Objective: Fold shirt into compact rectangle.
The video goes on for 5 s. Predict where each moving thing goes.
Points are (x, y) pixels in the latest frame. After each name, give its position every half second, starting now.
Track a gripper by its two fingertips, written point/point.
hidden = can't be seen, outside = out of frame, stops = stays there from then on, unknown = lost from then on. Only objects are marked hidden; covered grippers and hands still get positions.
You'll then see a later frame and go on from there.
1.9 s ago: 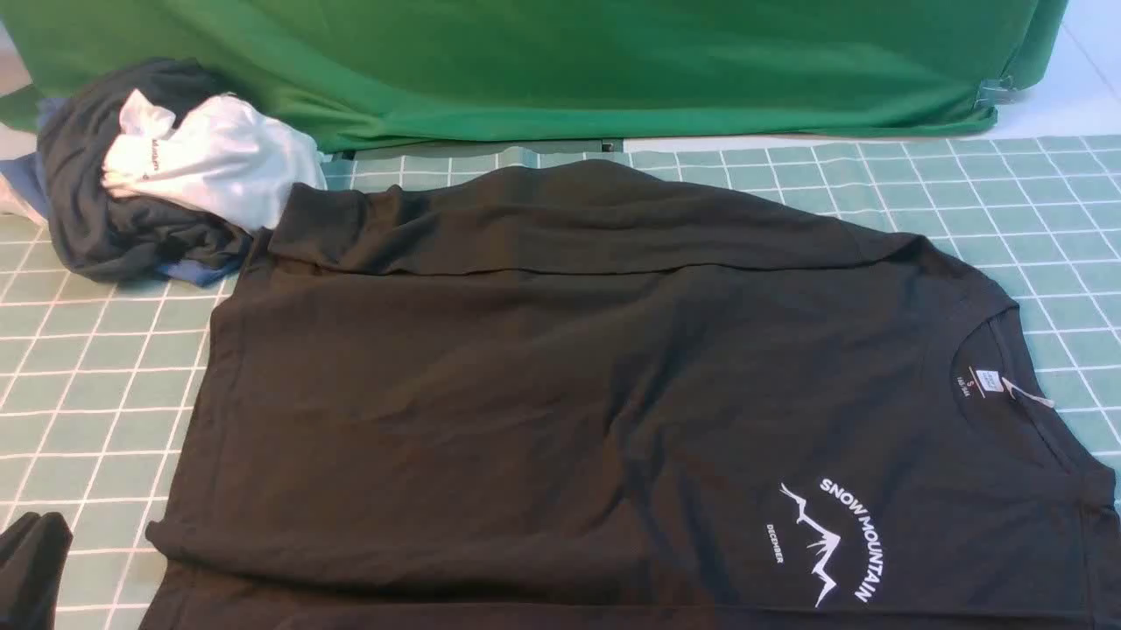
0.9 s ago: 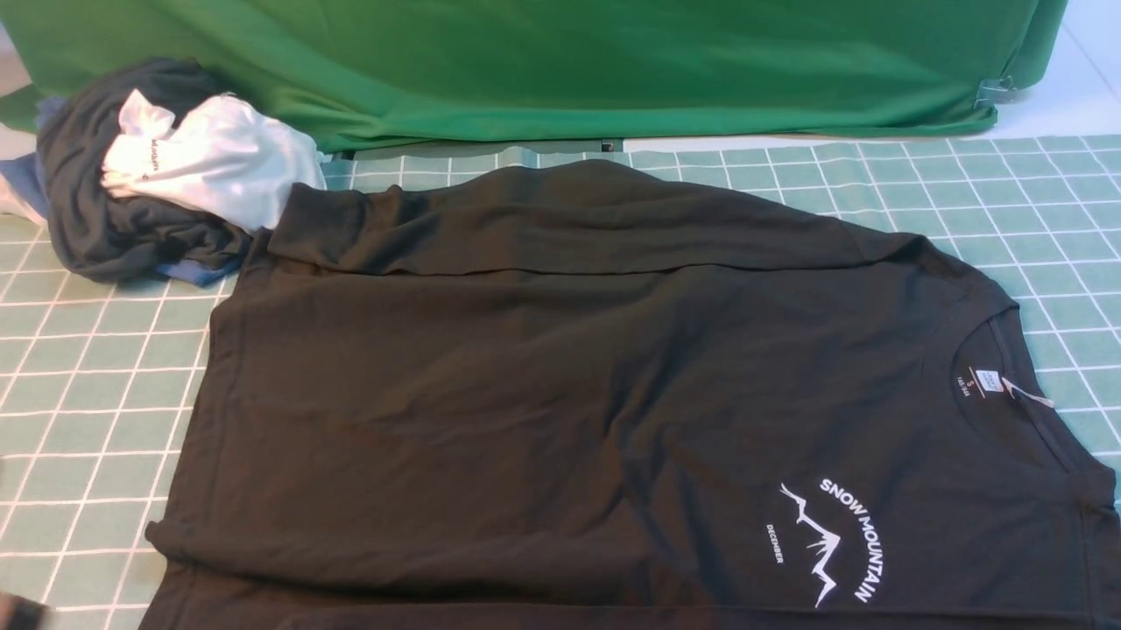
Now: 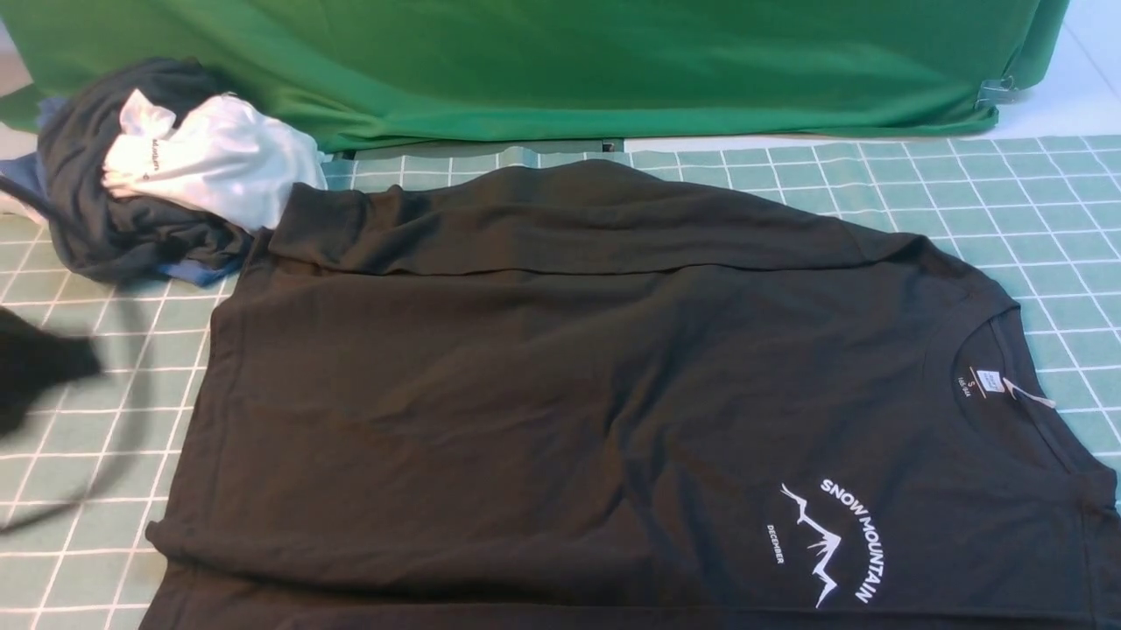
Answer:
robot's left gripper: (64, 359)/(71, 358) outside (215, 628)/outside outside outside (238, 368)/(240, 369) (274, 330)/(276, 331) (276, 353)/(283, 355) (226, 280)/(293, 285) (257, 231)/(306, 219) (298, 266)/(340, 251)
robot's right gripper: outside outside outside (1099, 277)/(1102, 275) (1098, 277)/(1103, 274) (1097, 277)/(1104, 274) (1076, 287)/(1083, 283) (1061, 326)/(1070, 321) (1058, 334)/(1070, 328) stops

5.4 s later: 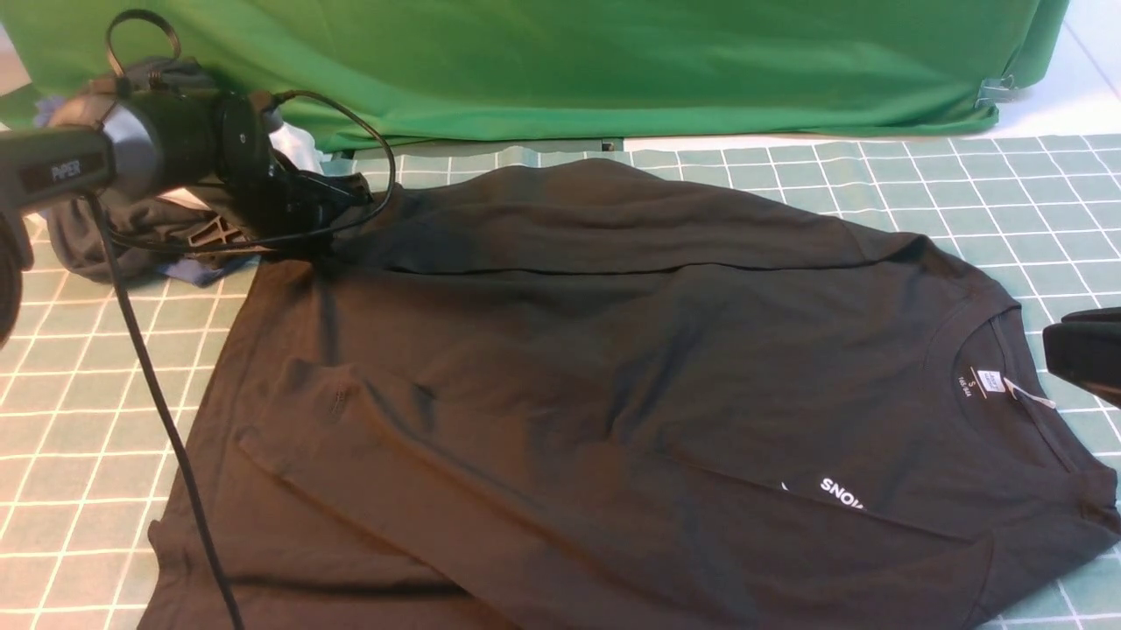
black long-sleeve shirt: (606, 423) (606, 423) (606, 423) (606, 423) (606, 423) (606, 423) (606, 423) (606, 427) (608, 436) (608, 443) (608, 446)
robot's left gripper: (319, 253)/(325, 251) (284, 270)/(313, 261) (265, 244)/(322, 227) (293, 240)/(301, 238) (281, 245)/(299, 241) (285, 256)/(335, 237) (311, 241)/(317, 239) (286, 190)/(291, 189) (276, 262)/(281, 261) (238, 419)/(244, 418) (230, 482)/(239, 480)
robot's right gripper: (1057, 339)/(1071, 331) (1058, 343)/(1072, 335) (1057, 344)/(1073, 335) (1056, 344)/(1074, 334) (1055, 346)/(1074, 335) (1055, 346)/(1074, 335) (1055, 346)/(1074, 335) (1081, 328)/(1101, 316) outside (1114, 264)/(1115, 263) (1112, 265)/(1115, 263)

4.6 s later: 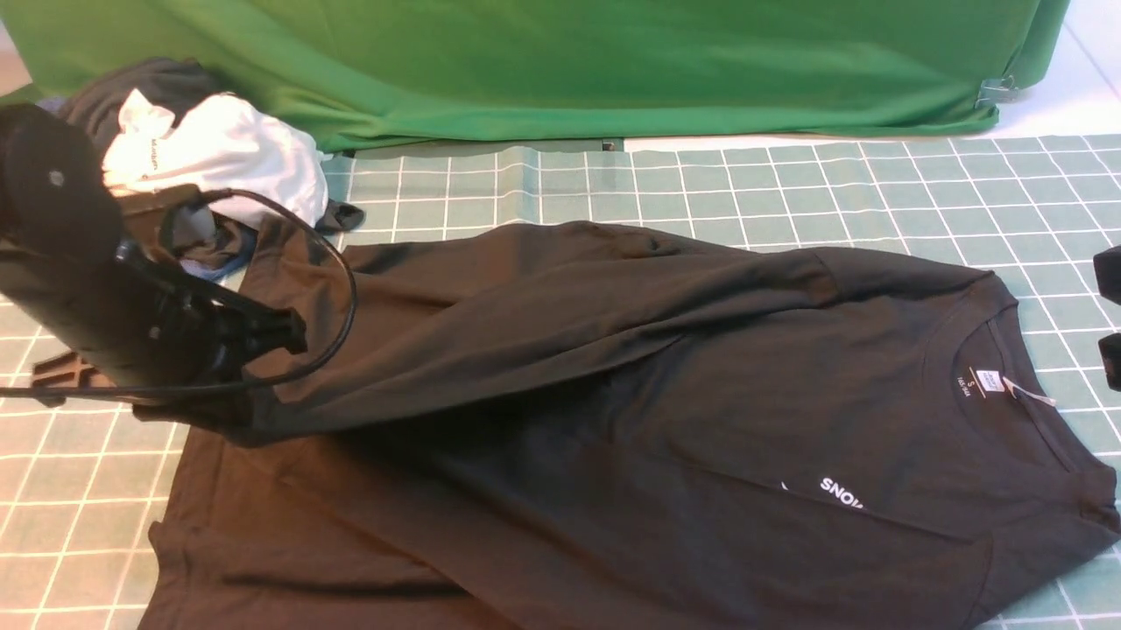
black long-sleeve shirt: (608, 445) (608, 446) (608, 446) (608, 446) (608, 446) (604, 448) (600, 450) (597, 452) (597, 452) (607, 459) (628, 478)
robot's left gripper: (232, 417)/(237, 416) (225, 487)/(244, 484) (112, 473)/(208, 475) outside outside outside outside outside outside outside outside
robot's right gripper: (1114, 264)/(1115, 264) (1111, 265)/(1115, 263) (1110, 268)/(1118, 265) outside (1118, 295)/(1118, 295) outside (1039, 424)/(1042, 422) outside/(1004, 613) (883, 625)/(930, 601) outside outside

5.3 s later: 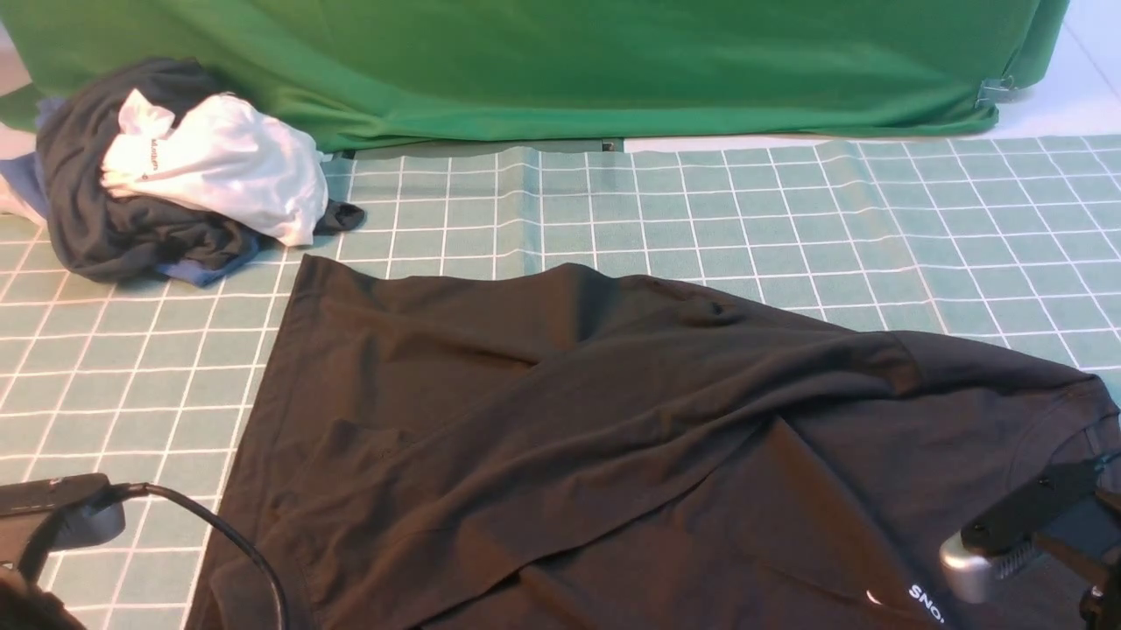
robot's left gripper: outside (139, 529)/(155, 528) (250, 486)/(251, 486) (252, 478)/(253, 478) (249, 478)/(249, 478) (243, 478)/(244, 478) (224, 511)/(226, 511) (221, 455)/(223, 455) (283, 236)/(304, 235) (291, 275)/(359, 276) (317, 275)/(321, 276)
robot's right gripper: outside (1060, 368)/(1062, 368) (896, 363)/(956, 361) (896, 346)/(905, 344) (929, 300)/(932, 300) (958, 269)/(963, 268) (1013, 224)/(1041, 216) (1078, 231)/(1078, 231) (1064, 233)/(1065, 233) (1065, 220)/(1065, 219) (1116, 226)/outside

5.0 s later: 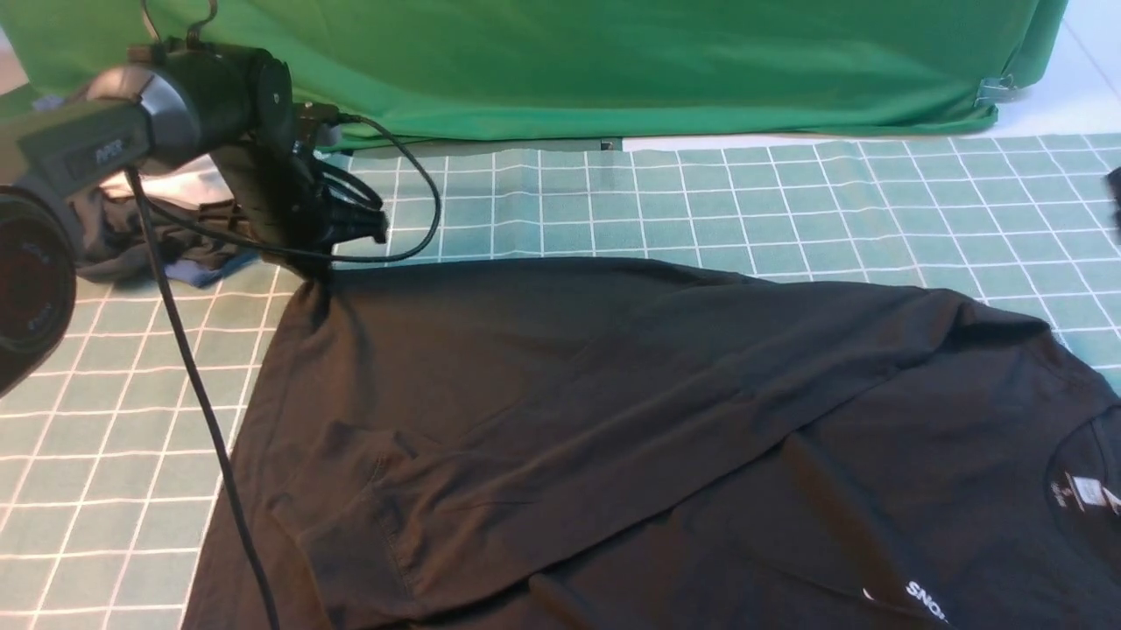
black long-sleeve shirt: (639, 476) (636, 450) (634, 425) (629, 421) (627, 425) (627, 425) (627, 425) (627, 425) (625, 425) (624, 424) (627, 405)
robot's left gripper: (317, 275)/(321, 276) (293, 228)/(297, 229) (278, 196)/(281, 196) (260, 144)/(297, 149) (199, 145)/(223, 146) (150, 627)/(156, 627) outside outside outside outside outside
robot's right gripper: (1116, 226)/outside (890, 263)/(944, 239) (901, 230)/(904, 229) (880, 171)/(929, 154) (1043, 48)/(1050, 46) (1012, 214)/(1014, 213) (1001, 219)/(1004, 218) (997, 246)/(1002, 244) (925, 445)/(927, 441) outside outside

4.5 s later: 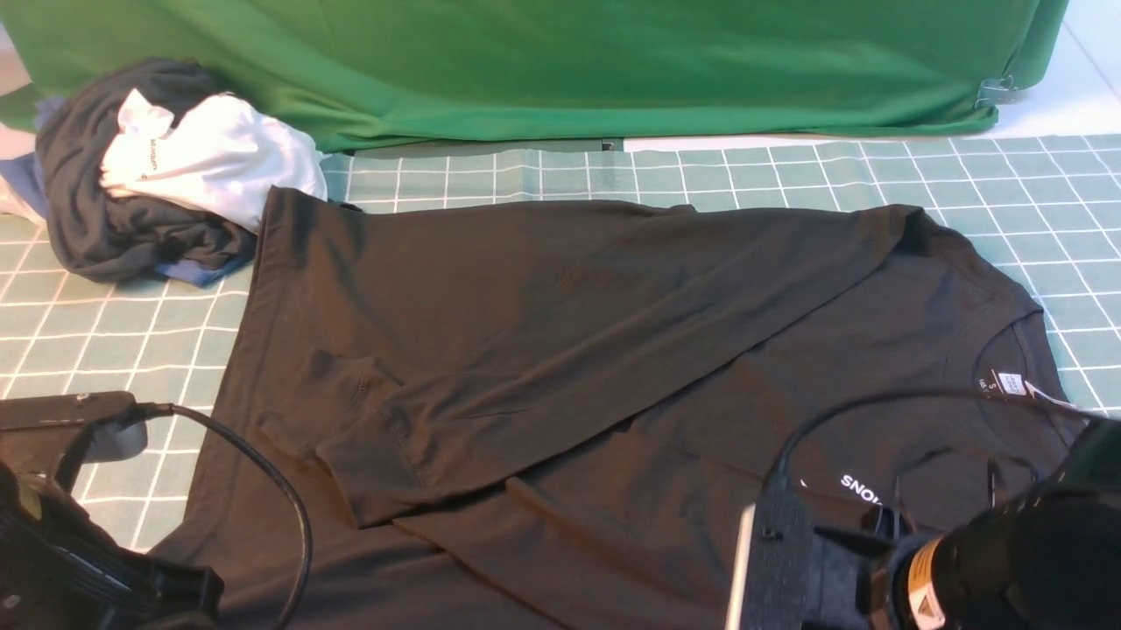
black long-sleeve shirt: (624, 425) (627, 406) (630, 387) (623, 344) (611, 299) (622, 308) stops
robot's left gripper: outside outside (153, 490)/(156, 489) (216, 267)/(218, 266) (254, 191)/(256, 190) (255, 214)/(280, 205) (294, 172)/(310, 169) (529, 275)/(529, 275) (508, 190)/(509, 190) (445, 167)/(446, 168) (510, 274)/(511, 274)
robot's right gripper: outside outside (784, 551)/(785, 546) (761, 292)/(763, 289) (716, 176)/(718, 173) (687, 214)/(700, 192) (732, 145)/(747, 126) (782, 113)/(783, 112) (799, 159)/(800, 158) (905, 196)/(919, 187) (875, 270)/(905, 255)

